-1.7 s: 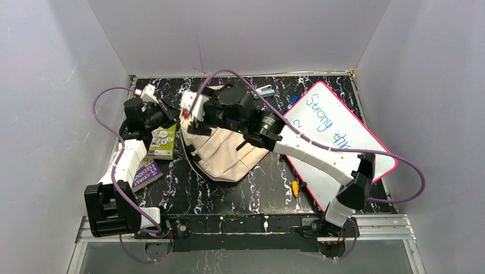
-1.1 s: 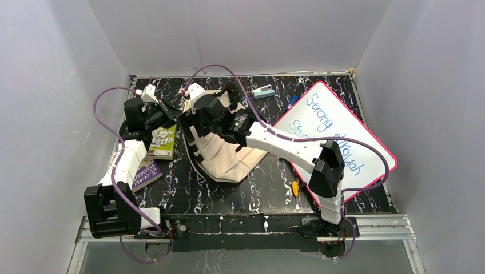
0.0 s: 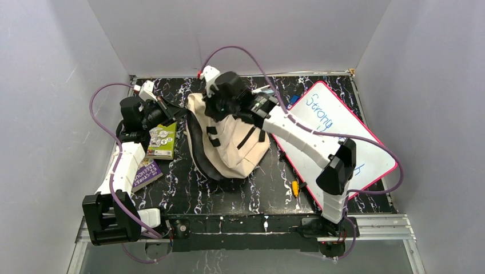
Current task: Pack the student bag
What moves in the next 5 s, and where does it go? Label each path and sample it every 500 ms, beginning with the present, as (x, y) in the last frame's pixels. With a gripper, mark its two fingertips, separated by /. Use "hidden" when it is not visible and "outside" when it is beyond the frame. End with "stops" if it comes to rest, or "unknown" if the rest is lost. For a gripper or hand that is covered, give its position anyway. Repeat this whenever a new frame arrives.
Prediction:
beige backpack: (227, 137) (227, 136) (225, 138) (223, 138) (224, 133) (229, 120) (229, 118) (227, 108) (223, 98) (223, 104) (223, 109)
robot's left gripper: (187, 110)/(187, 110) (189, 110)/(189, 110) (192, 114)/(192, 114) (195, 117)/(195, 117) (187, 120)/(194, 115) (172, 116)/(184, 110) (187, 136)/(195, 131) (194, 125)/(194, 125) (182, 70)/(182, 70) (186, 64)/(186, 64) (210, 82)/(210, 82)
robot's right gripper: (206, 112)/(206, 112) (222, 102)/(222, 102) (222, 104)/(222, 104) (222, 104)/(222, 104) (231, 89)/(231, 89) (244, 76)/(244, 76) (246, 74)/(246, 74) (247, 70)/(247, 70) (245, 43)/(245, 43) (253, 78)/(255, 78) (264, 78)/(278, 80)

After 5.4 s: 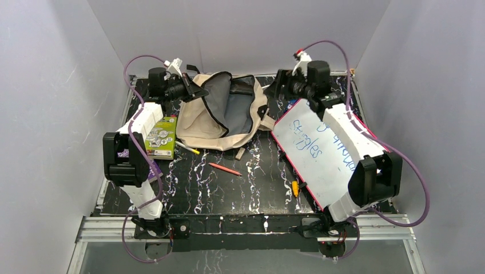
robot's left gripper: (208, 92)/(208, 92) (204, 100)/(204, 100) (197, 108)/(200, 107) (192, 111)/(202, 105) (185, 95)/(197, 89) (160, 113)/(176, 105) (158, 134)/(174, 125) (155, 136)/(173, 128) (152, 141)/(170, 132) (140, 143)/(156, 131) (141, 146)/(157, 134)
robot's right gripper: (263, 91)/(278, 91) (243, 138)/(258, 134) (248, 147)/(263, 143) (253, 147)/(269, 144) (260, 142)/(279, 142) (268, 137)/(288, 137) (270, 139)/(290, 140) (270, 144)/(290, 145) (259, 151)/(279, 149) (212, 151)/(230, 149) (177, 161)/(193, 161)

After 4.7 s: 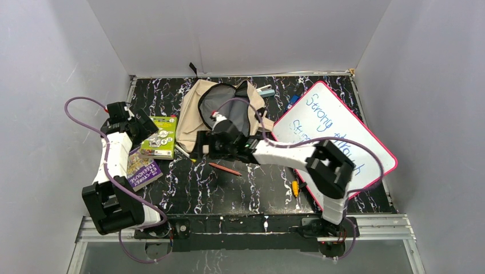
green book: (160, 138) (160, 138) (159, 138) (159, 138) (159, 138) (159, 138) (162, 139) (178, 151) (212, 164) (227, 174) (230, 179)
robot's left gripper: (140, 143)/(156, 132) (142, 146)/(157, 135) (146, 146)/(158, 137) (145, 146)/(156, 138) (144, 147)/(155, 140) (145, 148)/(156, 141) (125, 115)/(141, 105) (131, 112)/(145, 102) (164, 113)/(178, 109) (190, 136)/(202, 146) (213, 147)/(214, 168)
robot's right gripper: (190, 156)/(208, 155) (173, 158)/(189, 159) (168, 152)/(181, 154) (166, 148)/(178, 152) (165, 148)/(174, 151) (168, 148)/(172, 150) (171, 145)/(176, 144) (181, 137)/(185, 135) (220, 156)/(224, 151) (235, 170)/(238, 164) (238, 175)/(240, 169)

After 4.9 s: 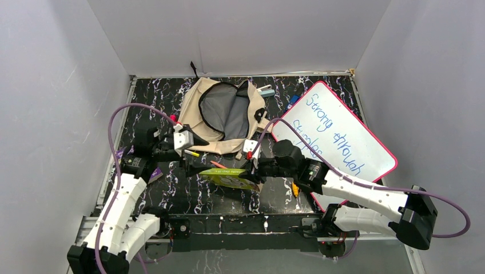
green book: (230, 179) (233, 179) (233, 179) (233, 179) (233, 178) (234, 176) (240, 167) (255, 135) (282, 102) (278, 107) (279, 111)
robot's left gripper: (210, 145)/(212, 166) (227, 160)/(226, 180) (230, 171)/(228, 183) (230, 178)/(229, 182) (227, 176)/(227, 180) (229, 172)/(229, 177) (229, 152)/(231, 175) (208, 119)/(227, 129) (217, 113)/(234, 122) (214, 113)/(229, 123) (217, 116)/(220, 120)
robot's right gripper: (238, 175)/(240, 169) (238, 176)/(239, 169) (238, 176)/(240, 169) (240, 181)/(243, 167) (245, 188)/(248, 165) (246, 184)/(247, 173) (250, 177)/(252, 171) (263, 142)/(269, 140) (283, 105)/(289, 106) (284, 109)/(290, 109) (283, 114)/(289, 114)

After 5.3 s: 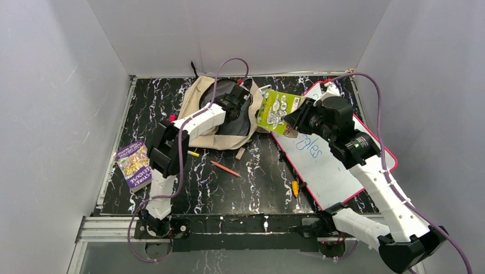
green book: (280, 113) (273, 105) (261, 106) (250, 109) (239, 105) (230, 105) (227, 107) (225, 108) hidden hidden hidden
robot's left gripper: (217, 113)/(217, 113) (217, 106)/(217, 106) (218, 108)/(218, 108) (219, 107)/(219, 107) (220, 106)/(220, 106) (221, 104)/(221, 104) (220, 104)/(220, 104) (219, 106)/(219, 106) (212, 106)/(224, 109) (173, 119)/(191, 116) (150, 151)/(169, 139)
robot's right gripper: (285, 117)/(290, 118) (275, 109)/(279, 112) (266, 106)/(270, 109) (253, 106)/(256, 109) (240, 106)/(243, 109) (227, 101)/(230, 104) (223, 105)/(230, 112) (232, 102)/(247, 108) (248, 107)/(266, 111) (262, 119)/(282, 120) (255, 134)/(274, 132)

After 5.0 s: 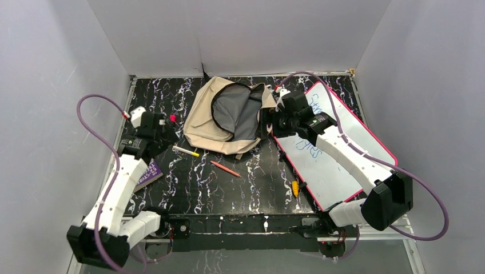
purple book: (139, 166) (139, 166) (140, 165) (147, 160) (160, 151) (161, 151) (161, 151) (161, 151) (163, 150) (165, 149) (168, 150)
robot's left gripper: (150, 151)/(170, 139) (111, 167)/(125, 150) (122, 174)/(135, 158) (132, 167)/(143, 152) (148, 159)/(159, 148) (148, 161)/(159, 149) (145, 162)/(156, 150) (145, 161)/(156, 149) (151, 156)/(158, 148) (153, 153)/(155, 151) (155, 148)/(155, 147)
robot's right gripper: (255, 134)/(274, 132) (253, 141)/(272, 138) (252, 143)/(269, 139) (250, 145)/(267, 141) (222, 154)/(235, 152) (182, 154)/(193, 154) (177, 156)/(191, 156) (172, 152)/(186, 151) (177, 151)/(183, 151) (183, 149)/(183, 149) (187, 156)/(193, 155)

